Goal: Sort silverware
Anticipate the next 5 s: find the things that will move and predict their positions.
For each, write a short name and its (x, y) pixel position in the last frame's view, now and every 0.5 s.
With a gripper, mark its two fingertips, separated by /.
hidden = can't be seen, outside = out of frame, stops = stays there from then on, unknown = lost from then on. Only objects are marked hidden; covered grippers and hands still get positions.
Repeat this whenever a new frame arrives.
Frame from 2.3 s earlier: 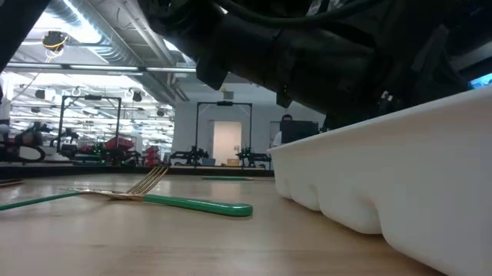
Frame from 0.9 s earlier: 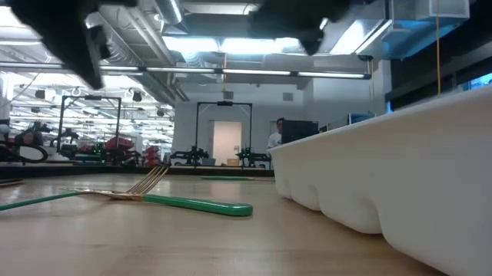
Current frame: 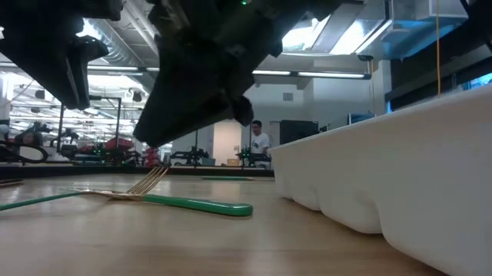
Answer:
robot's left gripper: (85, 108)/(77, 108) (44, 93)/(36, 92) (40, 64)/(32, 61) stops
robot's right gripper: (135, 127)/(147, 134) (136, 141)/(147, 146) (118, 138)/(133, 149) (140, 161)/(157, 169) (135, 175)/(152, 180) (128, 196)/(147, 199) (152, 206)/(168, 207) (169, 181)/(182, 181) (152, 172)/(166, 173) (156, 196)/(169, 193) (168, 212)/(170, 212)

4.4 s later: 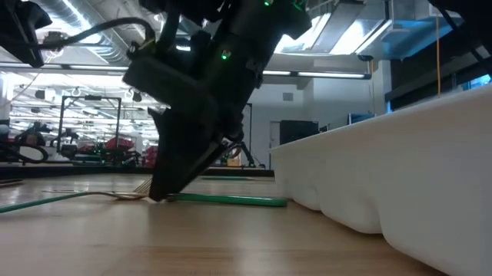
green-handled gold knife: (165, 197) (154, 197) (150, 197) (151, 192) (152, 196) (152, 197) (152, 197) (152, 197) (152, 197) (152, 197) (146, 197)
robot's left gripper: (40, 64)/(32, 60) (40, 64)/(32, 60) (43, 61)/(36, 57) (51, 57)/(44, 50) (50, 73)/(42, 67) (50, 112)/(41, 110) (67, 75)/(60, 69) (153, 87)/(147, 77) (173, 180)/(162, 178) (168, 205)/(158, 209) (145, 213)/(140, 215)
robot's right gripper: (156, 190)/(169, 187) (166, 211)/(172, 209) (161, 212)/(161, 212) (147, 184)/(147, 184) (160, 169)/(160, 169) (222, 175)/(223, 175) (248, 131)/(248, 131) (283, 16)/(283, 16) outside outside (386, 49)/(386, 49)

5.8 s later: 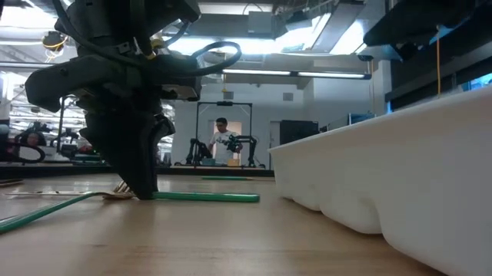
green-handled gold knife: (134, 195) (134, 193) (134, 189) (138, 161) (151, 126) (200, 99) (282, 74) (377, 96) hidden hidden hidden
robot's left gripper: (137, 216)/(134, 217) (149, 196)/(147, 196) (153, 192)/(151, 192) (155, 161)/(154, 160) (159, 131)/(158, 129) (215, 87)/(214, 84) (292, 70)/(293, 67) (381, 88)/(384, 84) (387, 140)/(392, 137) (365, 112)/(373, 105) (253, 94)/(253, 89)
robot's right gripper: (368, 35)/(368, 35) (365, 48)/(365, 49) (365, 49)/(365, 49) (370, 49)/(369, 50) (372, 49)/(372, 49) (371, 46)/(371, 47) outside outside outside (379, 6)/(379, 7) (351, 53)/(356, 63)

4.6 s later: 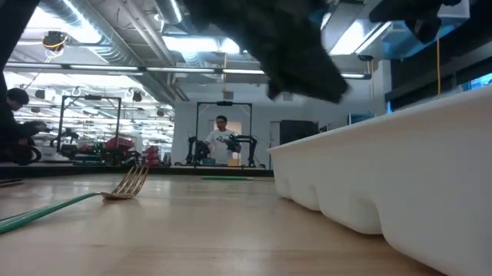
robot's left gripper: (341, 99)/(347, 92) (237, 104)/(236, 101) (223, 127)/(222, 126) (226, 126)/(224, 125) stops
robot's right gripper: (372, 13)/(372, 14) (346, 69)/(353, 79) (340, 151)/(351, 156) (334, 180)/(347, 184) (334, 182)/(346, 186) (336, 183)/(341, 185) (336, 182)/(341, 184) (333, 177)/(339, 179) (342, 161)/(347, 162) (355, 170)/(360, 170) (321, 176)/(326, 177)

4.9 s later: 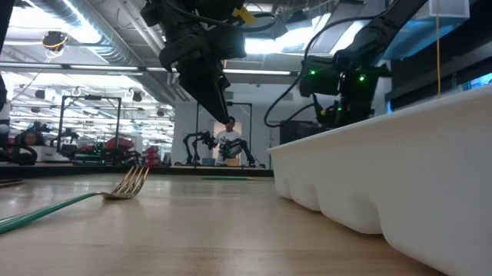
green-handled gold fork: hidden hidden hidden hidden hidden hidden hidden hidden hidden (337, 112) (374, 94)
robot's left gripper: (226, 123)/(223, 121) (226, 123)/(223, 122) (226, 123)/(223, 121) (226, 123)/(223, 121) (226, 123)/(223, 121) (226, 123)/(223, 121) (226, 123)/(223, 121) (225, 123)/(222, 122) (195, 131)/(190, 129) (150, 111)/(144, 107) (153, 115)/(149, 109)
robot's right gripper: (335, 174)/(340, 174) (309, 165)/(313, 166) (298, 159)/(302, 161) (296, 160)/(301, 162) (295, 166)/(305, 170) (302, 188)/(312, 191) (318, 194)/(319, 194) (309, 181)/(309, 181) (308, 155)/(309, 155) (316, 106)/(316, 106) (372, 81)/(372, 82)

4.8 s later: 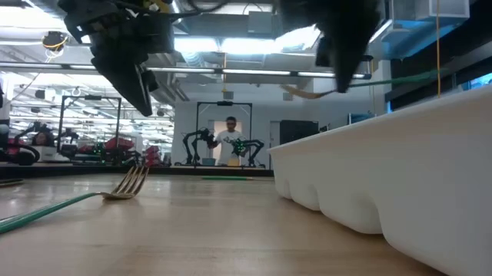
green-handled gold fork: (71, 201) (71, 201) (71, 201) (71, 201) (71, 201) (71, 201) (71, 201) (70, 201) (145, 138) (238, 60) (342, 41)
green-handled gold fork: (359, 85) (404, 112) hidden hidden hidden hidden hidden hidden hidden hidden hidden
robot's left gripper: (149, 115)/(144, 110) (155, 104)/(152, 94) (150, 71)/(144, 56) (154, 31)/(136, 14) (133, 64)/(105, 54) (111, 146)/(78, 146) (119, 176)/(91, 178) (110, 207)/(87, 208) (118, 199)/(116, 199) (213, 95)/(212, 95) (357, 14)/(357, 13)
robot's right gripper: (345, 84)/(345, 84) (399, 106)/(398, 106) (423, 148)/(422, 148) (427, 155)/(419, 156) (450, 129)/(428, 135) (425, 45)/(404, 59) outside outside outside outside outside

